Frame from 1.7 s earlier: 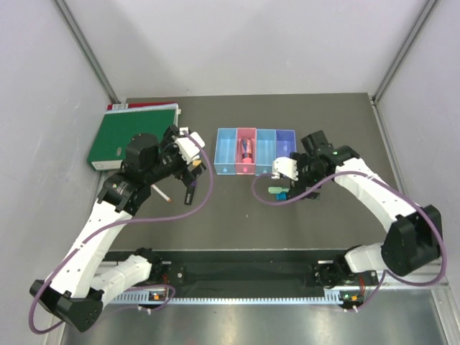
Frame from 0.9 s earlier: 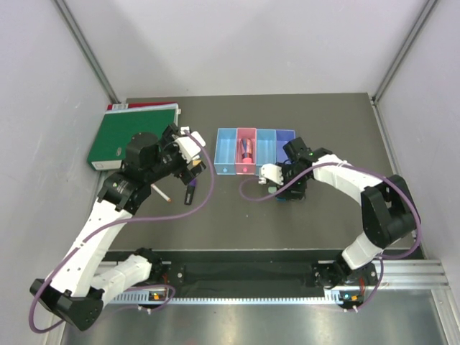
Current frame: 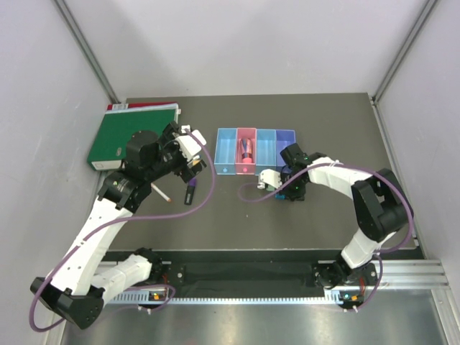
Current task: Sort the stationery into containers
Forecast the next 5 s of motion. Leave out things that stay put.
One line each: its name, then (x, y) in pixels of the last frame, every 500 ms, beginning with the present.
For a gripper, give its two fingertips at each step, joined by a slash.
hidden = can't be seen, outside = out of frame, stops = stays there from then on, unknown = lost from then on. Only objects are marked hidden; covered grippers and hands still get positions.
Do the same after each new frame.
blue-capped black highlighter: (289, 197) (281, 170) (279, 149) (278, 139) (280, 141) (283, 151) stops
purple-capped black highlighter: (190, 193) (190, 193) (190, 193) (190, 193) (190, 193) (190, 193) (190, 193) (190, 193) (192, 191) (195, 167) (209, 147)
robot's left gripper: (185, 137)/(203, 161) (184, 139)/(201, 163) (182, 146)/(200, 170) (189, 167)/(205, 187) (190, 179)/(205, 197) (190, 182)/(205, 199) (191, 186)/(206, 203) (185, 189)/(202, 200) (194, 189)/(196, 190) (194, 172)/(198, 174) (199, 146)/(203, 150)
robot's right gripper: (292, 196)/(292, 195) (291, 185)/(291, 182) (278, 152)/(280, 149) (277, 138)/(279, 136) (285, 149)/(287, 147) (283, 153)/(291, 149) (279, 140)/(288, 134) (279, 124)/(289, 117) (285, 138)/(295, 127) (293, 183)/(297, 165) (292, 174)/(300, 157)

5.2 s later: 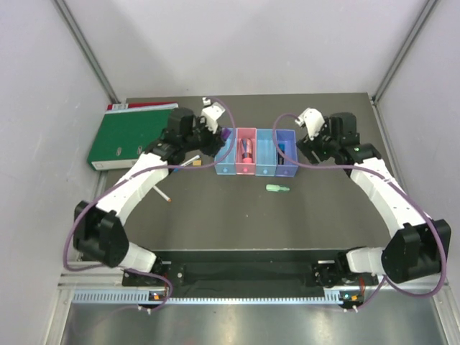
purple-capped black highlighter: (221, 141) (271, 132) (288, 142) (288, 144) (287, 153) stops
robot's left gripper: (220, 140)/(225, 143) (271, 130)/(274, 132) (288, 139)/(292, 141) (286, 140)/(293, 143) (284, 136)/(294, 142) (220, 126)/(227, 142) (202, 168)/(198, 182) (201, 160)/(196, 174) (201, 159)/(197, 173) (201, 158)/(197, 171) (198, 157)/(194, 169)
robot's right gripper: (307, 154)/(323, 140) (330, 144)/(351, 136) (337, 142)/(359, 135) (335, 142)/(357, 135) (331, 144)/(353, 137) (311, 162)/(327, 147) (306, 167)/(321, 150) (306, 167)/(320, 150) (304, 168)/(319, 151) stops

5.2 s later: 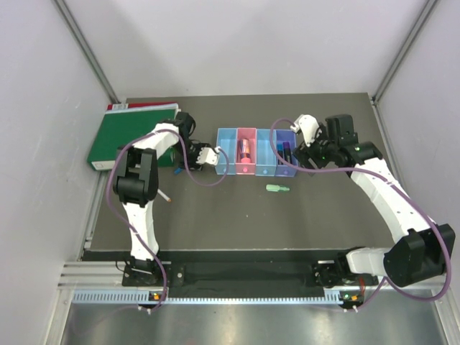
small yellow eraser: hidden hidden hidden hidden (206, 152) (210, 143) (214, 136) (216, 136) hidden hidden (229, 147)
robot's left gripper: (198, 160)/(194, 172) (198, 164)/(194, 173) (197, 167)/(196, 171) (196, 166)/(195, 171) (205, 152)/(206, 156) (210, 146)/(211, 151) (213, 133)/(215, 137) (221, 138)/(224, 141) (231, 143)/(233, 146) (227, 138)/(235, 145) (221, 125)/(231, 135)
robot's right gripper: (302, 165)/(316, 149) (301, 165)/(315, 148) (295, 189)/(301, 169) (287, 196)/(291, 177) (281, 197)/(284, 179) (273, 190)/(274, 183) (272, 190)/(273, 187) (275, 176)/(276, 172) (273, 150)/(275, 147) (270, 140)/(273, 137) (261, 138)/(264, 134)

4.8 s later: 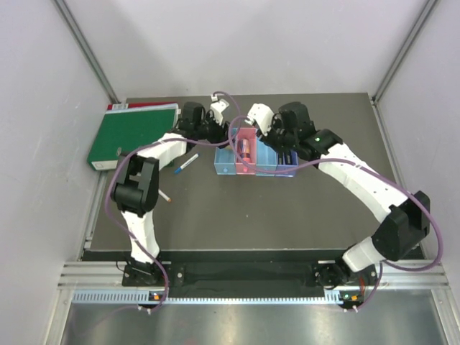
blue-capped white marker: (186, 164) (186, 164) (186, 164) (186, 164) (186, 164) (186, 164) (186, 164) (187, 164) (185, 162) (183, 157) (181, 155)
robot's left gripper: (226, 133)/(235, 140) (194, 131)/(207, 144) (167, 145)/(187, 160) (164, 150)/(183, 164) (171, 153)/(188, 167) (179, 148)/(193, 163) (182, 148)/(193, 163) (189, 157)/(193, 164) (193, 160)/(193, 160) (200, 147)/(200, 147) (190, 145)/(197, 153)
robot's right gripper: (267, 141)/(269, 137) (246, 130)/(248, 127) (222, 146)/(223, 143) (218, 152)/(220, 149) (217, 155)/(223, 146) (233, 133)/(241, 123) (241, 120)/(250, 109) (241, 119)/(251, 108) (243, 114)/(254, 103) (247, 114)/(258, 103) (251, 113)/(263, 102)

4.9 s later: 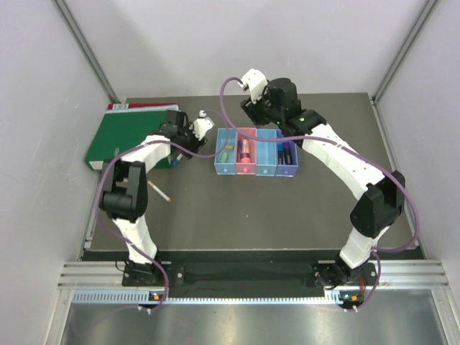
blue-capped white marker: (181, 155) (181, 155) (181, 155) (181, 155) (183, 158) (185, 159) (194, 153) (204, 134) (239, 127) (263, 130) (265, 145)
robot's left gripper: (190, 144)/(197, 153) (186, 141)/(193, 148) (185, 143)/(192, 151) (183, 148)/(189, 154) (185, 156)/(188, 159) (187, 158)/(187, 158) (197, 151)/(197, 151) (204, 132)/(204, 132) (245, 126)/(245, 126) (264, 127)/(264, 127) (266, 140)/(268, 141)
robot's right gripper: (251, 113)/(263, 102) (252, 115)/(263, 104) (253, 114)/(265, 103) (254, 112)/(266, 101) (254, 113)/(266, 102) (255, 110)/(267, 99) (254, 110)/(267, 99) (263, 108)/(281, 97) (285, 102)/(312, 93) (292, 104)/(320, 96) (298, 102)/(325, 94)

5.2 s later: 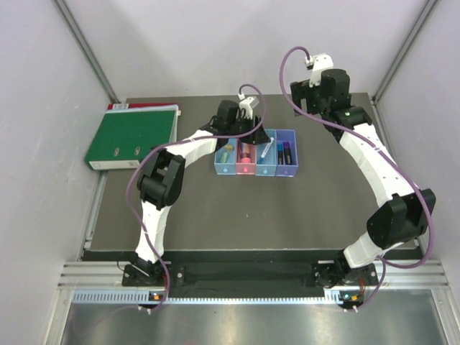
orange-capped white marker: hidden hidden (160, 191) (160, 191) (160, 191) (160, 191) hidden hidden (218, 157) (256, 140) (269, 138)
robot's left gripper: (263, 139)/(270, 140) (251, 134)/(260, 139) (183, 151)/(181, 168) (166, 188)/(157, 201) (165, 188)/(157, 200) (161, 188)/(157, 194) (158, 194)/(158, 194) (183, 176)/(183, 176) (218, 159)/(218, 159) (262, 137)/(262, 137) (271, 139)/(271, 139)
robot's right gripper: (297, 102)/(325, 94) (296, 101)/(324, 93) (288, 104)/(315, 93) (289, 105)/(316, 92) (288, 108)/(315, 95) (288, 108)/(315, 96) (288, 108)/(315, 96) (288, 108)/(315, 96) (298, 104)/(327, 94) (309, 103)/(339, 96) (311, 105)/(341, 98)

